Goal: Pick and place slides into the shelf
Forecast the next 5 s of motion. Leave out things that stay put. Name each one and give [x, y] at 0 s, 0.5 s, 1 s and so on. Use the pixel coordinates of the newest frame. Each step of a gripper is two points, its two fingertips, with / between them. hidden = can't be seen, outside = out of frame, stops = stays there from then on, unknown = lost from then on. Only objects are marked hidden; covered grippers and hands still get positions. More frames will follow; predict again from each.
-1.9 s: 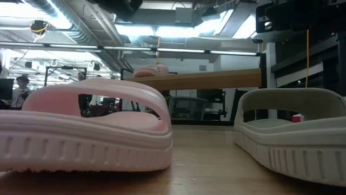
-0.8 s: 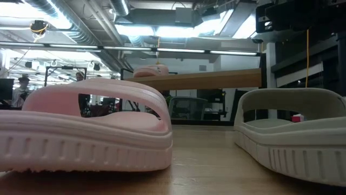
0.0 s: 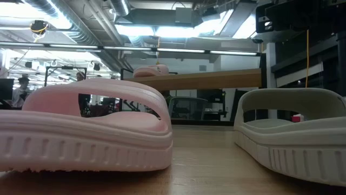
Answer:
robot's left gripper: outside outside [122, 15]/[122, 15] [126, 39]/[126, 39] [133, 38]/[133, 38] [138, 38]/[135, 37] [135, 34]/[120, 25] [133, 47]/[121, 39] [120, 63]/[106, 52] [117, 70]/[103, 59] [109, 98]/[94, 89]

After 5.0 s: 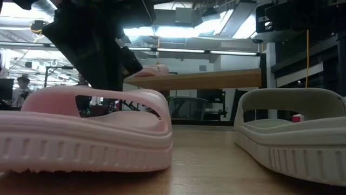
pink slide sandal: [86, 131] [86, 129] [88, 128] [88, 128] [91, 127] [108, 123] [110, 52] [145, 0] [169, 20] [170, 37] [176, 40]
robot's left gripper: [109, 98]/[94, 89] [89, 92]/[71, 77] [102, 92]/[87, 80] [102, 91]/[90, 82] [106, 90]/[106, 89] [114, 79]/[114, 78] [118, 18]/[118, 18] outside outside [161, 20]/[161, 20] [166, 32]/[166, 32]
robot's right gripper: [269, 4]/[266, 5] [269, 4]/[266, 5] [269, 4]/[266, 5] [269, 4]/[266, 5] [269, 4]/[267, 5] [269, 5]/[267, 5] [269, 5]/[266, 5] [269, 5]/[266, 5] [268, 3]/[266, 4] [268, 3]/[266, 4] outside

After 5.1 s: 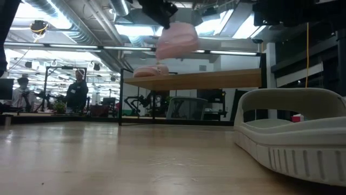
pink slide sandal: [177, 41] [179, 39] [174, 47] [177, 48] [182, 50] [181, 52] [180, 54] [178, 55] [177, 57] [175, 58] [173, 54]
pink slide sandal: [151, 73] [151, 73] [151, 73] [151, 73] [151, 73] [151, 73] [151, 73] [148, 71] [145, 70] [141, 69] [141, 68]
wooden shelf with black metal frame: [192, 87] [192, 87] [192, 87] [192, 87] [192, 87] [192, 87] [192, 87] [190, 86] [187, 85] [183, 85] [183, 84]
robot's left gripper: [168, 29]/[168, 29] [166, 22]/[166, 22] [165, 36]/[165, 36] [168, 35]/[168, 35] [172, 40]/[172, 40] [175, 41]/[175, 41] [170, 42]/[170, 42] [170, 61]/[170, 61] [172, 53]/[172, 53] [169, 50]/[169, 50] [168, 34]/[168, 34]
robot's right gripper: [254, 0]/[253, 1] outside [243, 5]/[242, 5] [231, 22]/[230, 22] [230, 18]/[230, 18] [230, 16]/[229, 16] [230, 16]/[229, 17] [230, 17]/[230, 17] stops

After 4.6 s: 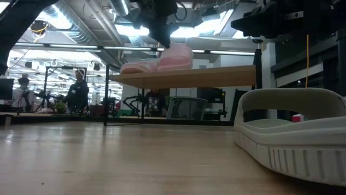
pink slide sandal: [175, 58] [173, 53] [171, 49] [170, 53] [169, 57] [168, 60] [167, 62] [164, 65] stops
robot's left gripper: [169, 48]/[169, 48] [166, 35]/[166, 35] [164, 38]/[164, 38] [164, 40]/[164, 40] [162, 49]/[162, 49] [163, 49]/[163, 49] [162, 56]/[162, 56] [163, 59]/[163, 59] stops

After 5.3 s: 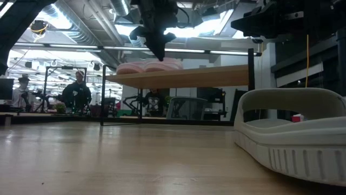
robot's left gripper: [162, 61]/[162, 61] [161, 62]/[160, 62] [162, 62]/[161, 62] [164, 61]/[162, 61] [166, 61]/[161, 61] [167, 51]/[162, 52] [167, 16]/[160, 15] outside [177, 18]/[171, 15] [151, 17]/[148, 15] [142, 35]/[140, 36]
robot's right gripper: [231, 20]/[230, 20] [231, 20]/[230, 20] [231, 20]/[230, 20] [231, 20]/[230, 20] [231, 20]/[230, 20] [231, 20]/[230, 20] [231, 19]/[230, 19] [231, 18]/[230, 19] [235, 12]/[234, 13] outside outside

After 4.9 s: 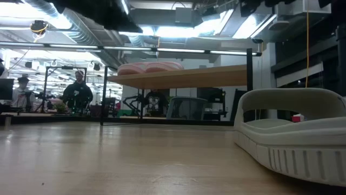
robot's left gripper: [143, 31]/[141, 31] [142, 38]/[140, 39] [151, 46]/[150, 51] [157, 50]/[157, 57] [159, 50]/[156, 58] [155, 55]/[152, 62] [157, 65]/[155, 73] [158, 64]/[156, 69] [157, 67]/[156, 68] stops

